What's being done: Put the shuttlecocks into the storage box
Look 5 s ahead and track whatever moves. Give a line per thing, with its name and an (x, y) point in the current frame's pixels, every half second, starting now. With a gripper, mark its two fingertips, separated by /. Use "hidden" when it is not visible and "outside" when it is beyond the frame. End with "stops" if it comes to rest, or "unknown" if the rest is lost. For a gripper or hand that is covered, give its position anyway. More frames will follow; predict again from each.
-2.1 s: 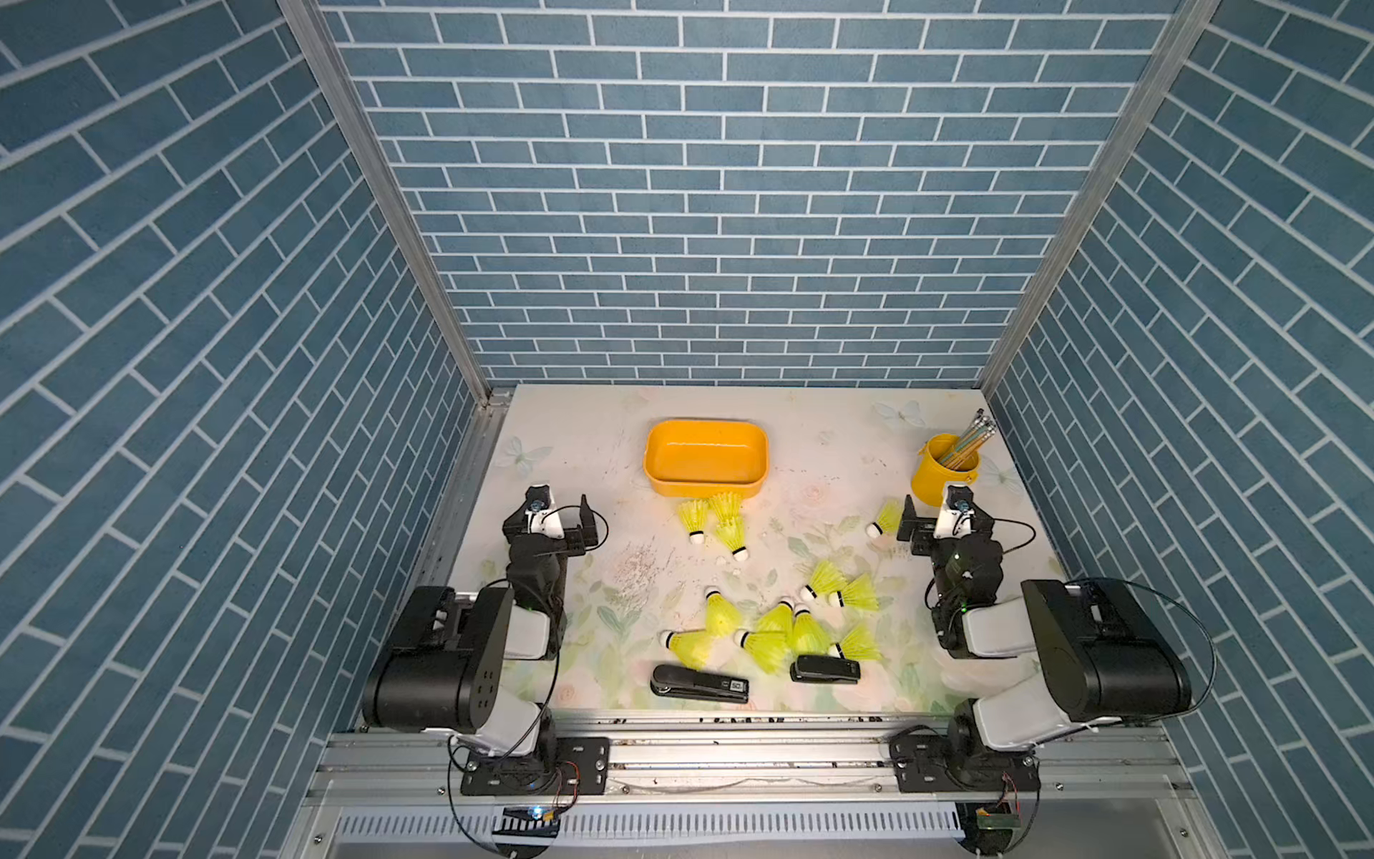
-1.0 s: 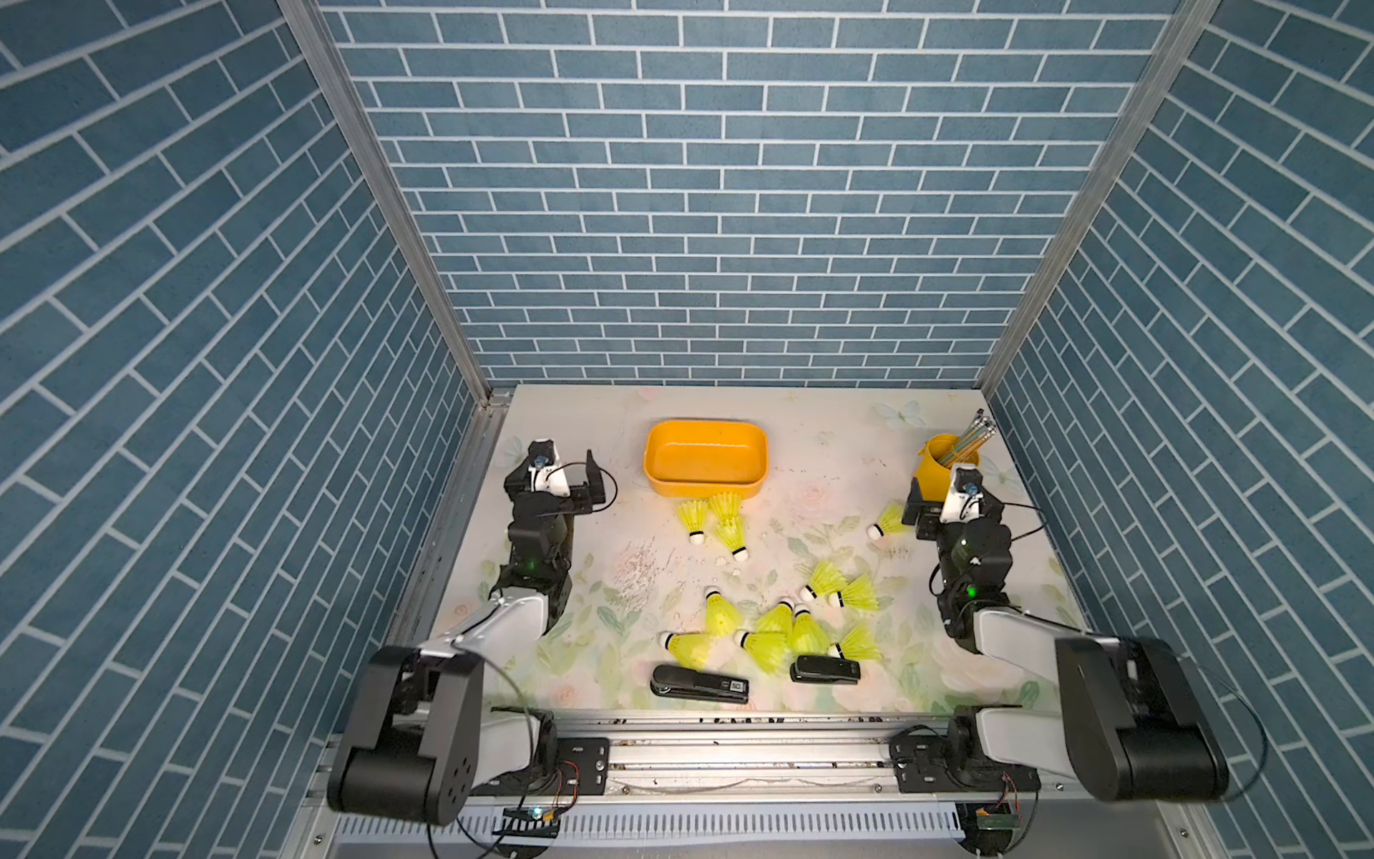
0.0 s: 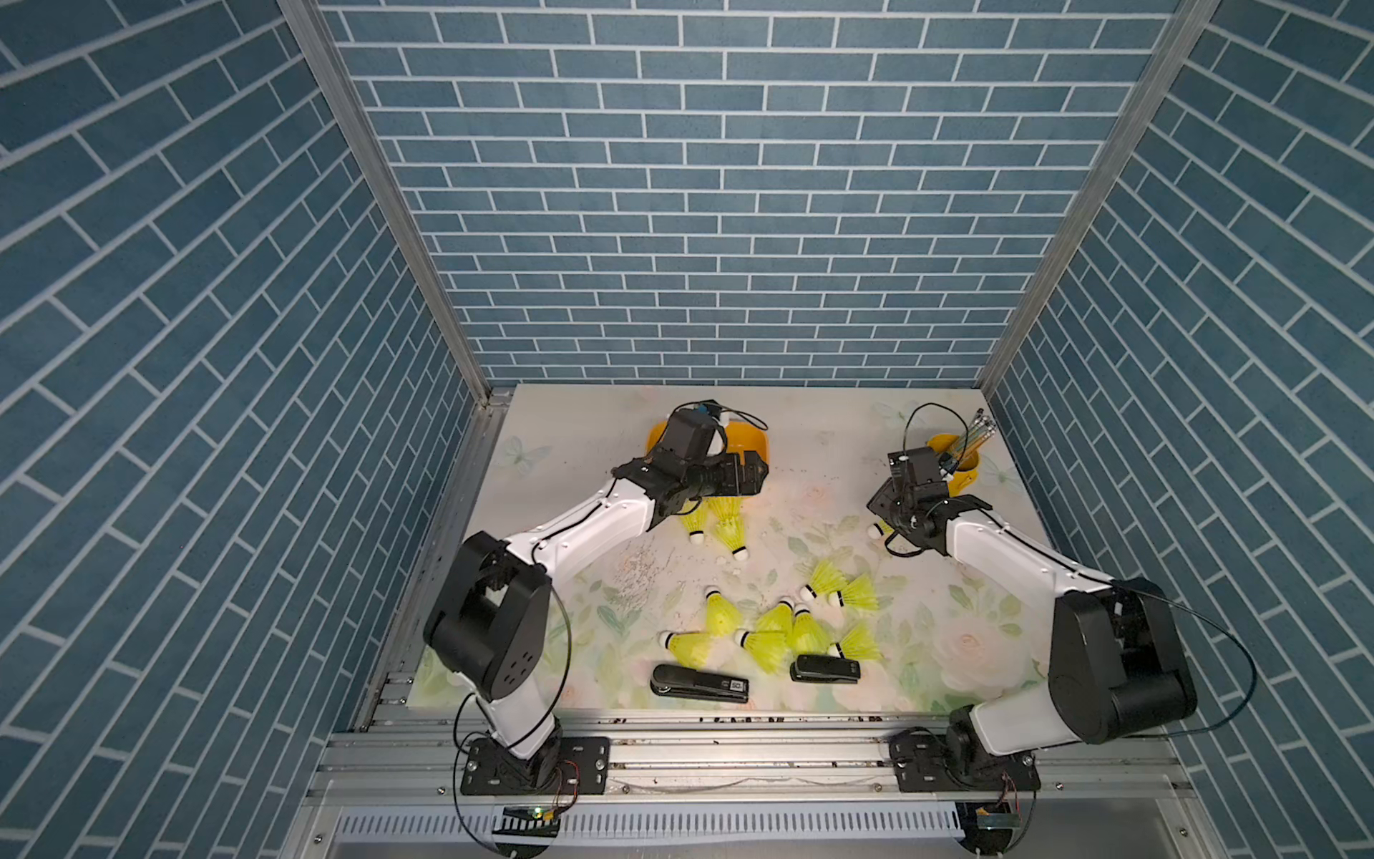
orange storage box: (706, 457) (706, 457) (706, 457) (706, 457) (706, 457) (706, 457) (706, 461) (705, 467) (715, 475) (741, 487) (747, 488)
yellow shuttlecock: (728, 513) (728, 513) (728, 513) (728, 513) (728, 513) (728, 513) (728, 516) (728, 521) (732, 529) (743, 541) (749, 543)
robot's left gripper: (720, 471)/(765, 469) (751, 481)/(796, 484) (748, 480)/(793, 484) (745, 481)/(790, 484) (725, 464)/(770, 465) (646, 445)/(687, 436) (629, 450)/(655, 446) (640, 463)/(650, 462) (655, 480)/(658, 480) (682, 493)/(685, 492) (686, 496)/(690, 495)
robot's right gripper: (881, 497)/(907, 519) (874, 514)/(894, 535) (871, 524)/(888, 543) (873, 526)/(882, 537) (826, 478)/(839, 484) (753, 446)/(766, 448) (731, 445)/(743, 446) (732, 456)/(745, 457) (744, 479)/(757, 479) (768, 498)/(781, 497) (782, 500)/(795, 499)

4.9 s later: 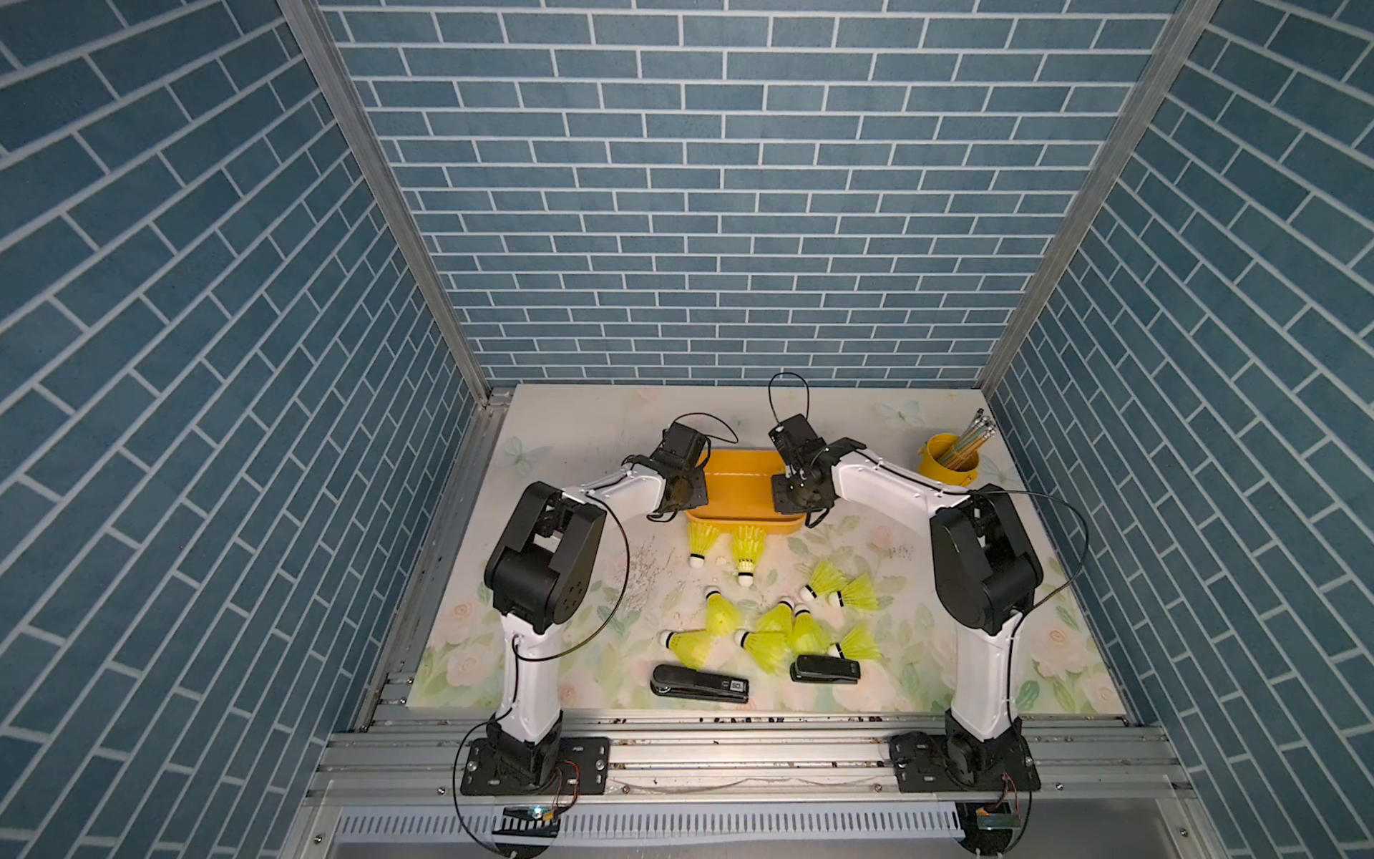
robot's left gripper: (686, 496)/(690, 495) (677, 500)/(700, 497) (676, 477)/(707, 473) (699, 485)/(730, 481) (699, 485)/(730, 481) (698, 482)/(730, 478) (699, 482)/(731, 480) (674, 533)/(704, 535) (679, 555)/(703, 560) (682, 559)/(704, 564) (688, 564)/(703, 568)
robot's right gripper: (782, 503)/(796, 502) (783, 501)/(796, 500) (783, 501)/(796, 499) (784, 501)/(797, 500) (781, 501)/(799, 500) (779, 489)/(802, 488) (786, 471)/(812, 472) (764, 519)/(810, 522) (764, 549)/(807, 553) stops

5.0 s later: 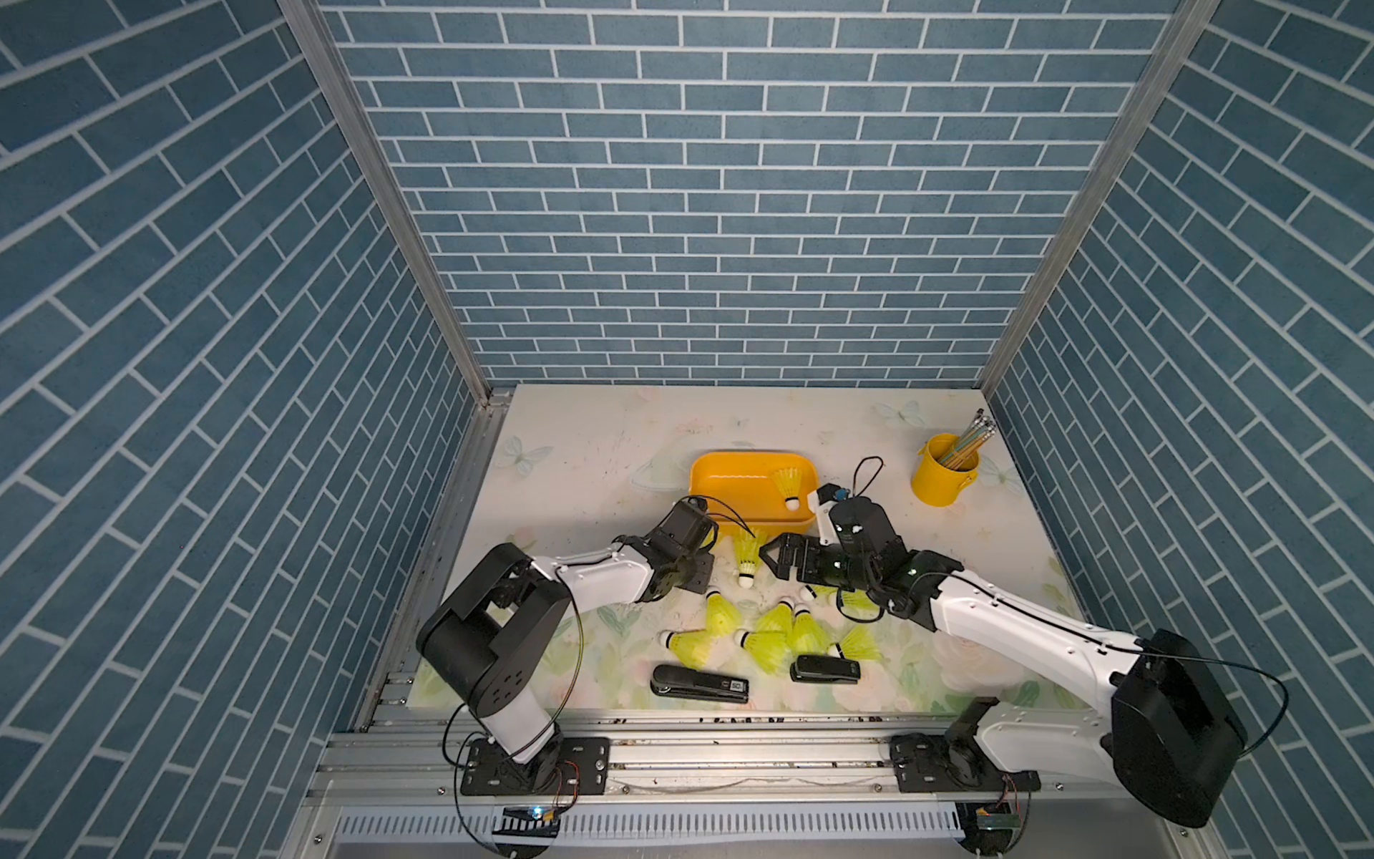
yellow shuttlecock: (706, 543) (706, 545) (714, 525) (730, 485) hidden hidden hidden hidden hidden (715, 490) (715, 490)
robot's left gripper: (688, 564)/(703, 568) (690, 567)/(703, 571) (691, 570)/(705, 573) (718, 501)/(732, 500) (710, 507)/(724, 506) (716, 499)/(729, 497) (709, 505)/(722, 503) (706, 502)/(726, 499) (705, 501)/(730, 497) (703, 492)/(735, 488) (685, 486)/(723, 479)
robot's right gripper: (760, 553)/(802, 560) (760, 553)/(801, 561) (760, 535)/(801, 542) (777, 469)/(814, 480) (770, 464)/(803, 478) (768, 466)/(801, 480) (767, 465)/(800, 480) (768, 465)/(801, 479) (771, 465)/(804, 478) (772, 465)/(807, 478) (763, 498)/(798, 505)

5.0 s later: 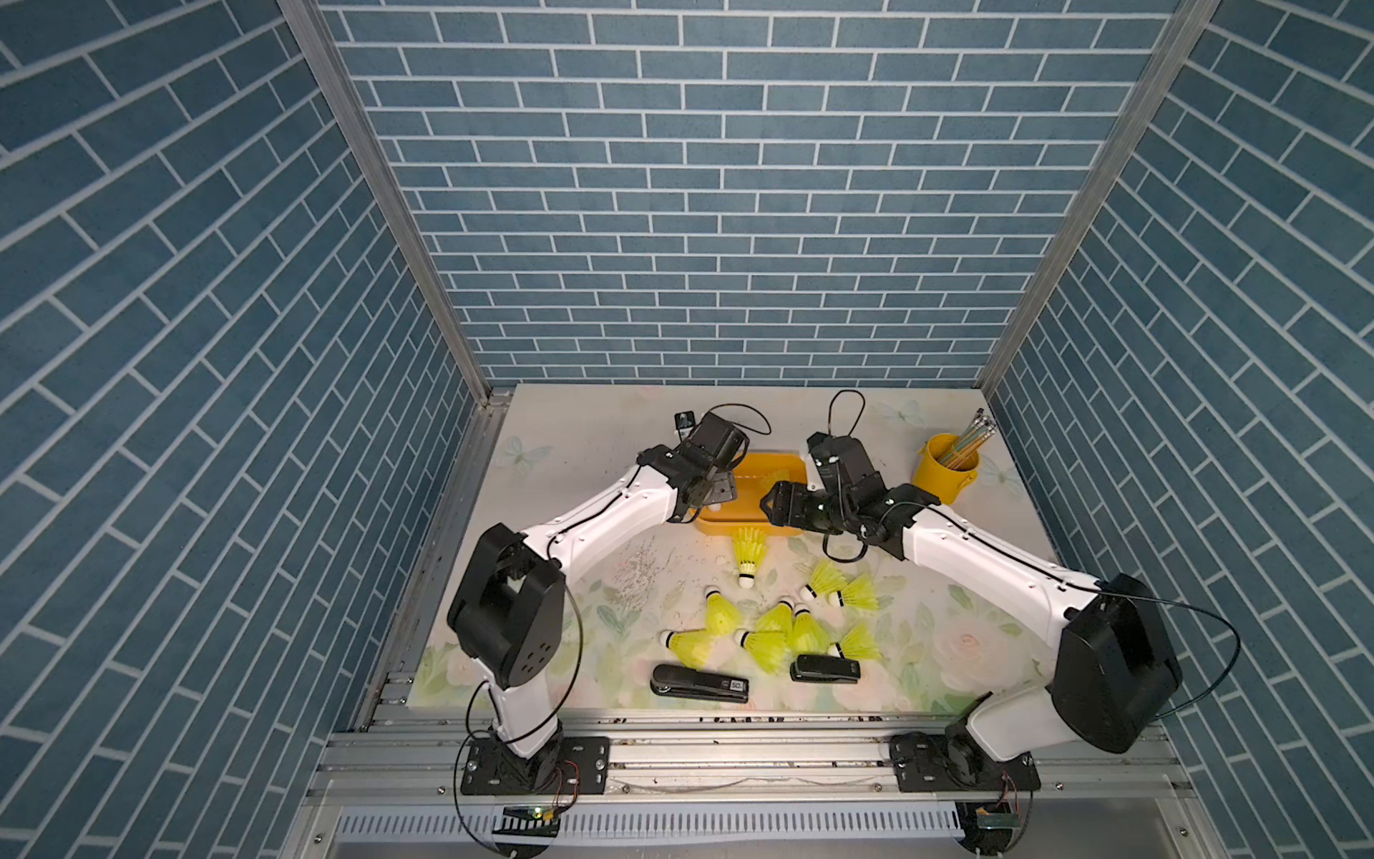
yellow shuttlecock: (747, 560) (747, 560) (747, 560) (747, 560) (746, 560) (741, 560) (741, 559) (751, 576) (760, 554) (764, 500) (756, 472)
yellow shuttlecock: (749, 543) (749, 543) (749, 543) (749, 543) (748, 543) (742, 545) (741, 544) (748, 555) (760, 565) (775, 573) (779, 578)
robot's left gripper: (682, 489)/(721, 481) (648, 546)/(702, 541) (647, 566)/(700, 562) (652, 569)/(703, 566) (664, 597)/(713, 596) (672, 594)/(717, 592) (675, 591)/(719, 588) (677, 586)/(720, 582) (679, 584)/(722, 580) (687, 551)/(729, 545) (681, 516)/(722, 505)
robot's right gripper: (762, 503)/(797, 510) (738, 568)/(770, 571) (735, 584)/(762, 587) (731, 582)/(753, 585) (732, 581)/(749, 583) (734, 584)/(747, 586) (734, 585)/(747, 587) (745, 602)/(757, 606) (762, 612)/(775, 615) (759, 524)/(772, 526) (748, 496)/(762, 495)

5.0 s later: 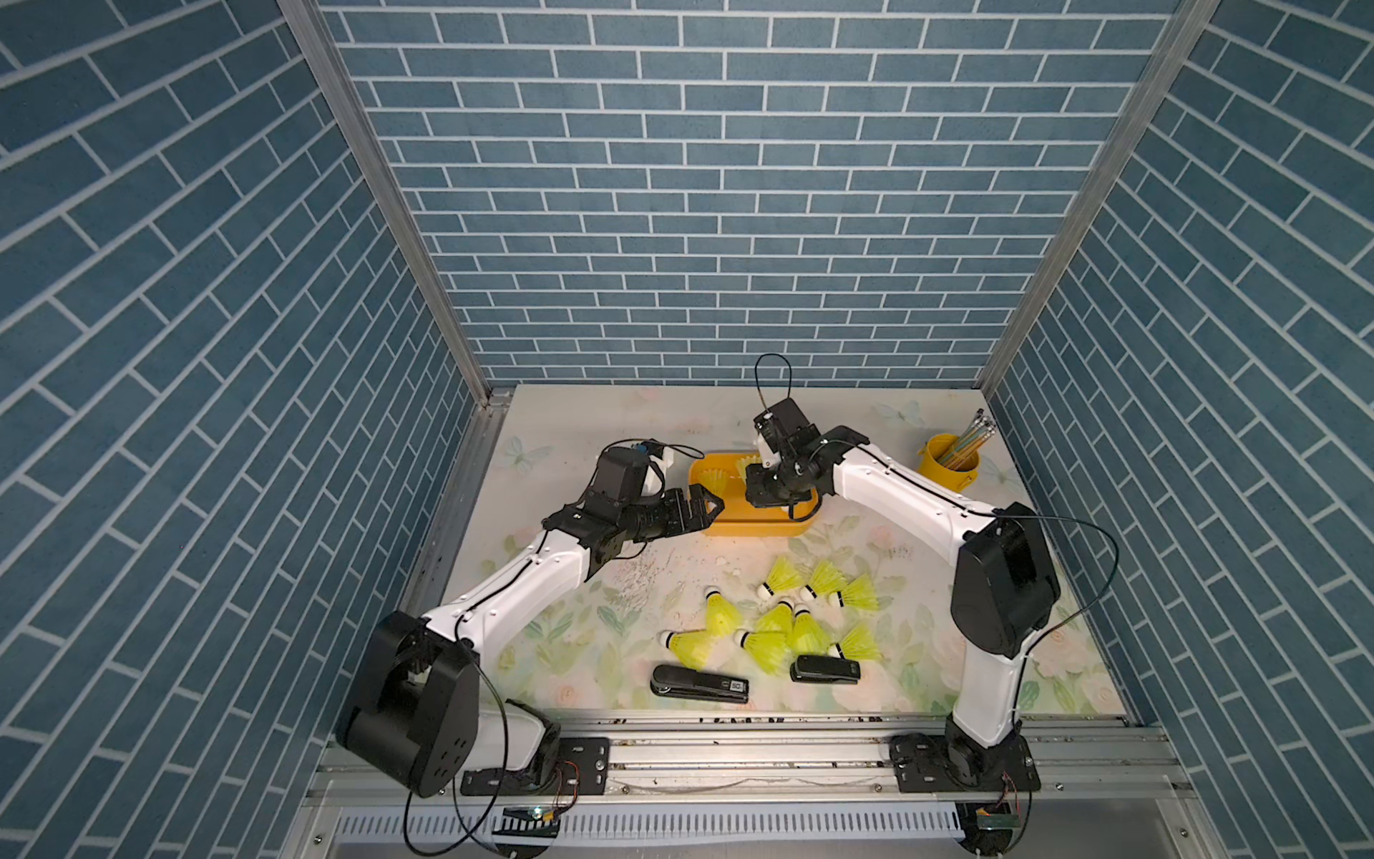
robot's left gripper: (681, 516)/(722, 505) (684, 496)/(723, 484) (676, 494)/(715, 482) (677, 493)/(715, 481) (678, 493)/(716, 481) (680, 493)/(718, 483) (680, 493)/(718, 483) (680, 493)/(718, 482) (678, 497)/(717, 487) (689, 541)/(729, 546) (713, 563)/(750, 583)
robot's right gripper: (748, 496)/(762, 495) (746, 490)/(759, 488) (743, 498)/(755, 496) (747, 501)/(759, 499) (759, 512)/(772, 510) (761, 508)/(773, 507) (757, 505)/(775, 505) (755, 495)/(775, 495) (759, 482)/(782, 483) (764, 515)/(791, 513) (790, 577)/(839, 575)

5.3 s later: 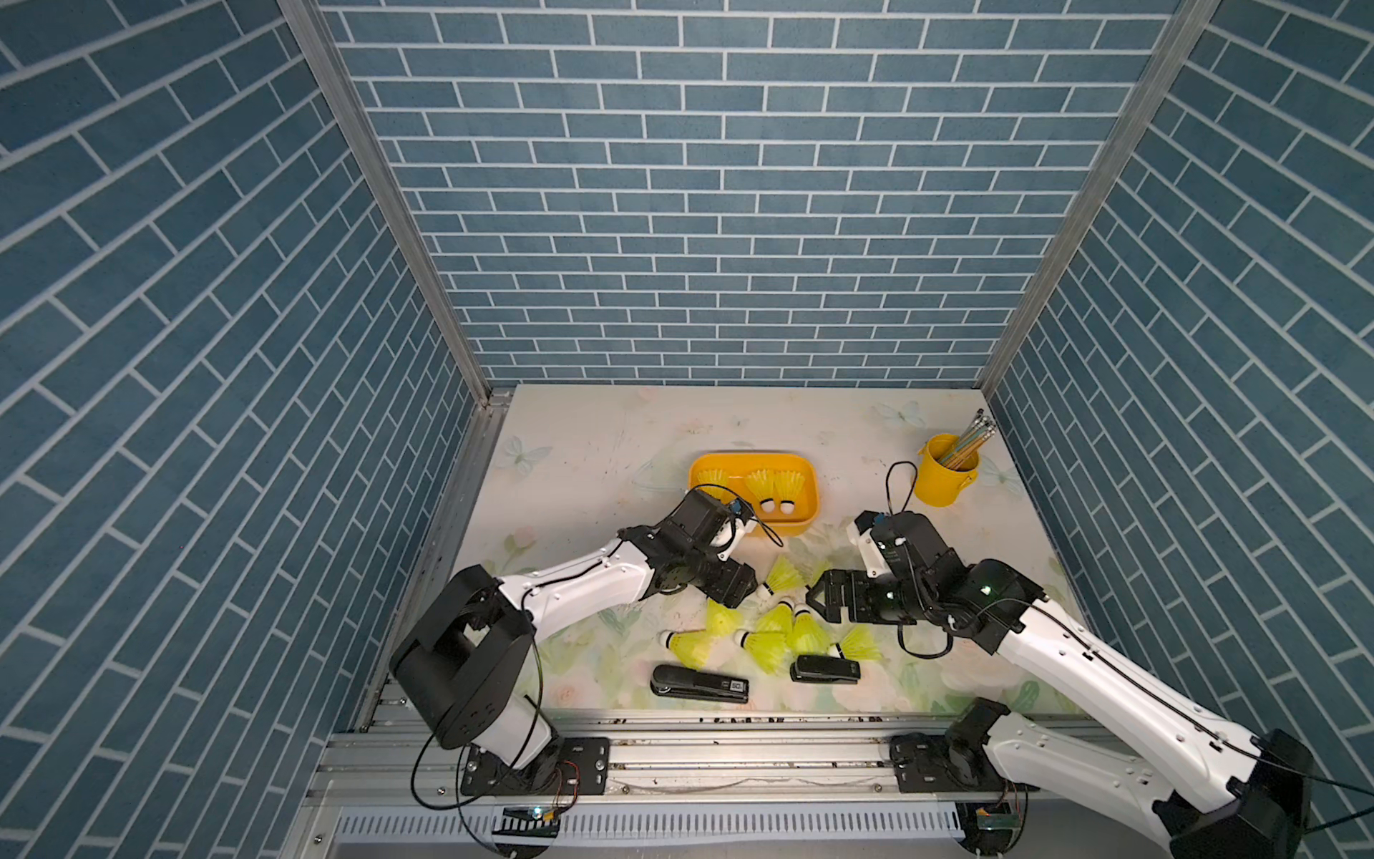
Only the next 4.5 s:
yellow shuttlecock: (779, 578) (779, 578) (779, 578) (781, 581) (784, 582) (784, 582) (784, 582) (785, 578) (775, 521) (759, 490)
robot's left gripper: (724, 566)/(755, 588) (741, 576)/(765, 595) (753, 579)/(772, 597) (756, 587)/(771, 602) (766, 584)/(776, 594) (766, 583)/(776, 594) (760, 586)/(773, 600) (761, 587)/(772, 598) (764, 537)/(777, 546) (746, 506)/(760, 510)
robot's right gripper: (807, 599)/(857, 602) (811, 609)/(861, 615) (813, 617)/(864, 623) (813, 615)/(863, 621) (812, 612)/(861, 620) (811, 610)/(859, 618) (811, 610)/(859, 618) (810, 605)/(858, 613) (818, 504)/(867, 515) (817, 447)/(860, 465)

